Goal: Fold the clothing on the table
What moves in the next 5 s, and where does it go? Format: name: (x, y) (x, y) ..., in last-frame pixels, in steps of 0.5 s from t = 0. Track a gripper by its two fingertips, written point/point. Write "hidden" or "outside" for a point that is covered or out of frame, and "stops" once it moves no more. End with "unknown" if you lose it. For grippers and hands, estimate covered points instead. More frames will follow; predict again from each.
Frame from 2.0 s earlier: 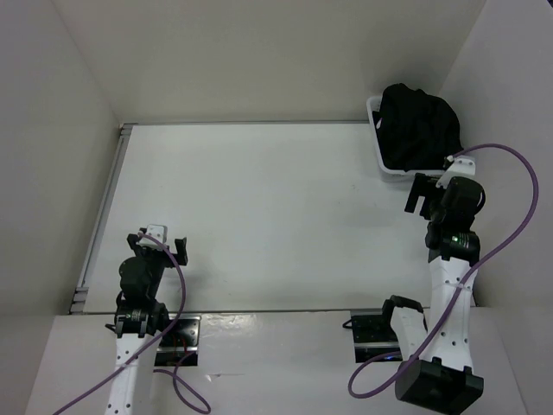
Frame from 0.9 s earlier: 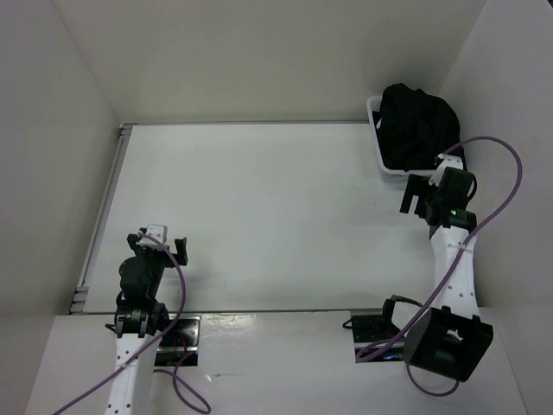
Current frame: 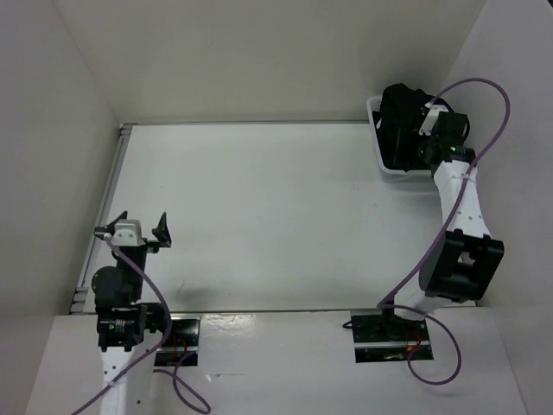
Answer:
black pleated skirt: (418, 130) (418, 130) (417, 129) (396, 137) (328, 183) (242, 253) (242, 253) (242, 253) (258, 252) stops
robot's left gripper: (129, 210)/(164, 211) (87, 163)/(124, 151) (79, 145)/(115, 132) (97, 163)/(132, 162) (101, 183)/(136, 180) (128, 206)/(160, 207) (168, 225)/(187, 227) (187, 235)/(187, 235) (222, 199)/(222, 199) (199, 175)/(223, 186) (137, 195)/(169, 200)
robot's right gripper: (396, 160)/(425, 162) (389, 149)/(417, 148) (418, 135)/(418, 135) (400, 98)/(400, 98) (297, 154)/(305, 130) (313, 197)/(329, 179) (335, 201)/(356, 184) (339, 200)/(361, 184) (347, 203)/(370, 188) (344, 206)/(366, 191) (287, 217)/(301, 198)

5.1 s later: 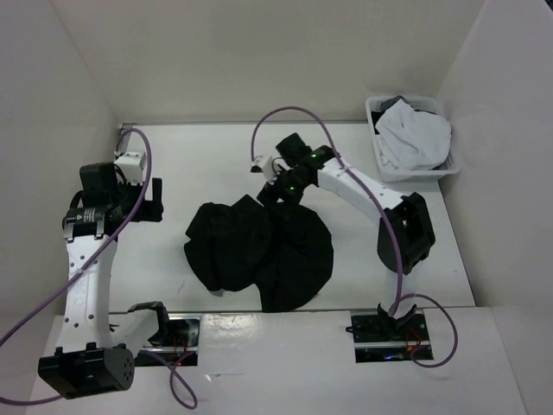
black pleated skirt: (261, 252) (273, 227) (285, 202) (297, 177) (293, 185) (288, 194) (289, 192) (290, 191) (289, 192) (286, 193) (284, 194)
robot's left gripper: (130, 204)/(163, 207) (117, 209)/(151, 208) (116, 209)/(149, 208) (117, 211)/(150, 210) (117, 211)/(151, 210) (122, 210)/(155, 210) (127, 212)/(158, 212) (121, 212)/(153, 211) (117, 214)/(149, 212) stops
robot's right gripper: (274, 222)/(285, 201) (255, 255)/(261, 234) (259, 248)/(259, 248) (299, 166)/(299, 166) (252, 206)/(259, 188) (292, 191)/(307, 173) (319, 188)/(337, 182) (327, 156)/(343, 154) (320, 157)/(333, 156) (312, 156)/(317, 156) (314, 158)/(321, 157)

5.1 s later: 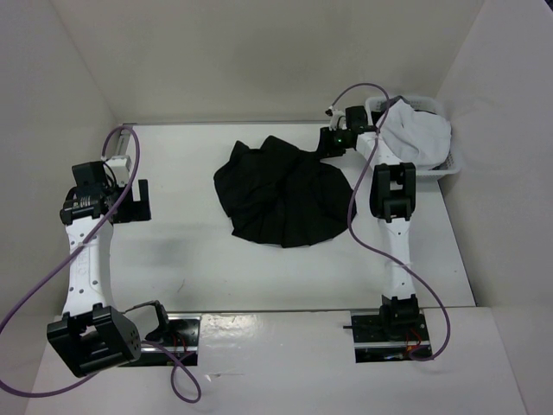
black pleated skirt: (284, 195) (276, 198) (277, 187) (280, 184) (283, 191) (281, 191) (280, 191) (276, 188) (281, 194) (286, 200) (291, 206)
robot's left gripper: (117, 214)/(149, 212) (119, 214)/(149, 212) (148, 199)/(176, 204) (206, 178)/(231, 189) (247, 178)/(271, 192) (241, 178)/(265, 190) (246, 177)/(266, 187) (225, 153)/(225, 153) (186, 150)/(200, 152) (174, 176)/(200, 182) (219, 174)/(241, 184)
robot's right gripper: (314, 158)/(321, 157) (312, 161)/(312, 161) (294, 119)/(294, 119) (290, 133)/(290, 133) (291, 136)/(291, 136) (288, 132)/(288, 132) (286, 127)/(286, 127) (293, 129)/(293, 129) (312, 126)/(312, 126) (312, 135)/(312, 135) (333, 181)/(333, 181)

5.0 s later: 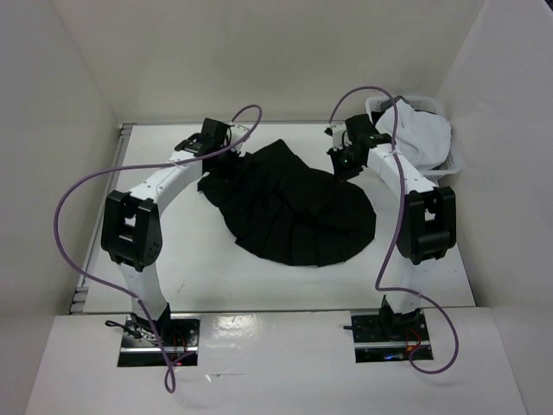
black pleated skirt: (291, 207) (291, 207) (291, 207) (290, 221) (292, 228) (293, 230) (294, 231) (294, 231) (294, 231) (294, 232) (288, 220)
robot's left gripper: (221, 172)/(242, 182) (221, 182)/(241, 192) (225, 194)/(244, 203) (227, 243)/(243, 254) (229, 209)/(245, 224) (225, 188)/(240, 191) (234, 181)/(246, 183) (240, 179)/(250, 181) (244, 178)/(252, 179) (249, 180)/(252, 180) (247, 180)/(247, 180)
robot's right gripper: (335, 181)/(335, 181) (338, 185)/(338, 185) (335, 182)/(335, 182) (330, 167)/(330, 167) (328, 172)/(328, 172) (333, 176)/(333, 176) (336, 179)/(336, 179) stops

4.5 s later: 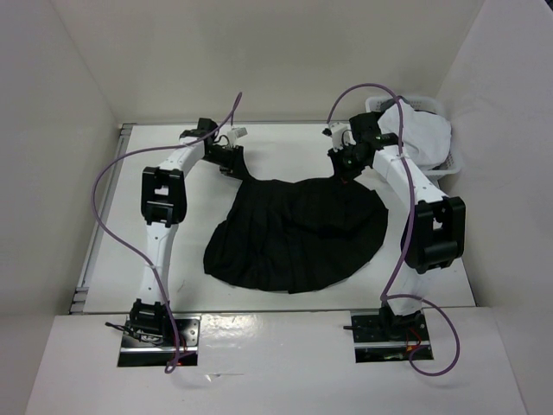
black pleated skirt: (294, 232) (289, 220) (276, 193) (249, 196) (218, 238) (175, 256) (234, 231) (284, 221) (286, 243) (278, 253) (278, 253)
robot's left gripper: (249, 180)/(252, 180) (247, 179)/(247, 179) (229, 122)/(229, 122) (202, 145)/(202, 145) (162, 185)/(162, 185) (162, 197)/(162, 197) (214, 164)/(214, 164) (255, 152)/(255, 152) (227, 215)/(227, 215) (224, 222)/(224, 222) (217, 220)/(217, 220)
robot's right gripper: (335, 181)/(335, 181) (336, 181)/(336, 181) (335, 146)/(335, 146) (347, 150)/(347, 150) (365, 164)/(365, 164) (350, 182)/(364, 170) (343, 180)/(358, 171) (356, 180)/(372, 173) (351, 184)/(367, 178) (313, 197)/(324, 190) (299, 209)/(309, 203)

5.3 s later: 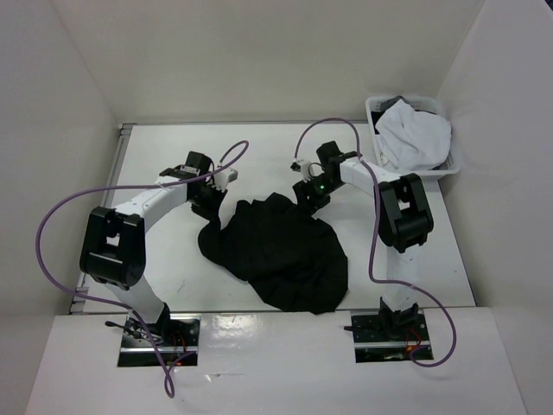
black pleated skirt: (278, 253) (278, 253) (278, 253) (278, 253) (279, 243) (272, 219) (270, 215) (271, 221) (276, 225) (283, 218) (274, 201)
robot's left gripper: (217, 220)/(217, 220) (216, 221)/(216, 221) (216, 221)/(216, 221) (216, 221)/(216, 221) (206, 205)/(206, 205) (188, 191)/(188, 191) (191, 172)/(191, 172) (183, 185)/(183, 185) (194, 190)/(194, 190) (219, 162)/(219, 162) (216, 137)/(222, 140)
robot's right gripper: (298, 220)/(307, 214) (296, 222)/(299, 219) (296, 227)/(302, 222) (297, 227)/(299, 225) (296, 207)/(296, 207) (311, 176)/(311, 176) (344, 164)/(344, 164) (353, 174)/(353, 174) (350, 175)/(350, 175) (338, 160)/(338, 160) (319, 147)/(319, 147)

